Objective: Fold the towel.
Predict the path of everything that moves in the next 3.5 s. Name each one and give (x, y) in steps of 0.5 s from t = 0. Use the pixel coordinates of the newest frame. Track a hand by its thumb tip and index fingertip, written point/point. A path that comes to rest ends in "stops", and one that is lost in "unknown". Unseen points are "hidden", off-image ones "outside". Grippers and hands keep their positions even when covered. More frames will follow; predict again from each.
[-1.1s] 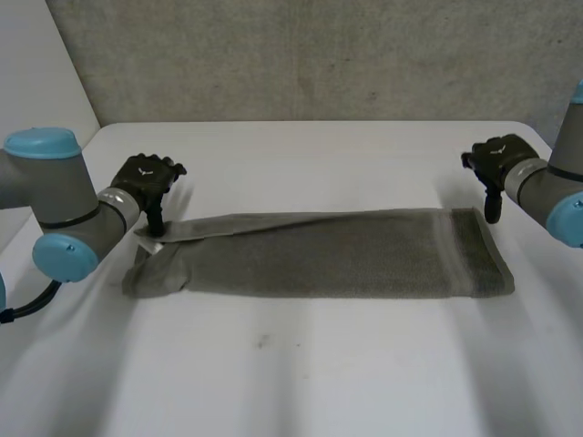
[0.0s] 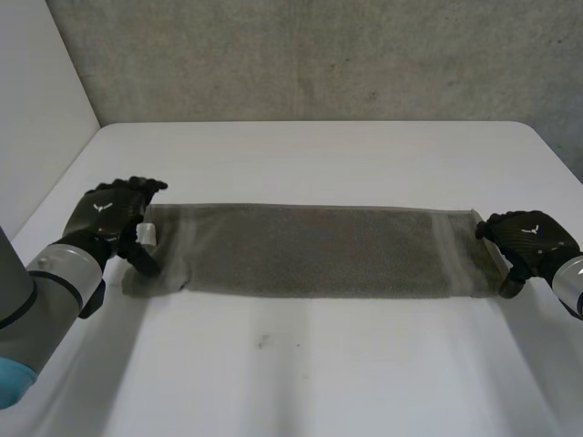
gray towel: (319, 252) (319, 251) (415, 267) (360, 258) (336, 267) (337, 267) (324, 270) (309, 273)
left robot hand: (156, 272)/(166, 186) (147, 262)/(148, 169) (139, 229)/(148, 129) (168, 151)/(175, 35) (200, 188)/(212, 81) (260, 257)/(285, 164) (276, 278)/(300, 191) (281, 287)/(300, 203)
right robot hand: (504, 295)/(477, 235) (501, 279)/(489, 260) outside (305, 226)/(279, 223) (287, 298)/(268, 282) (408, 282)/(391, 257) (404, 287)/(383, 240) (370, 296)/(342, 225)

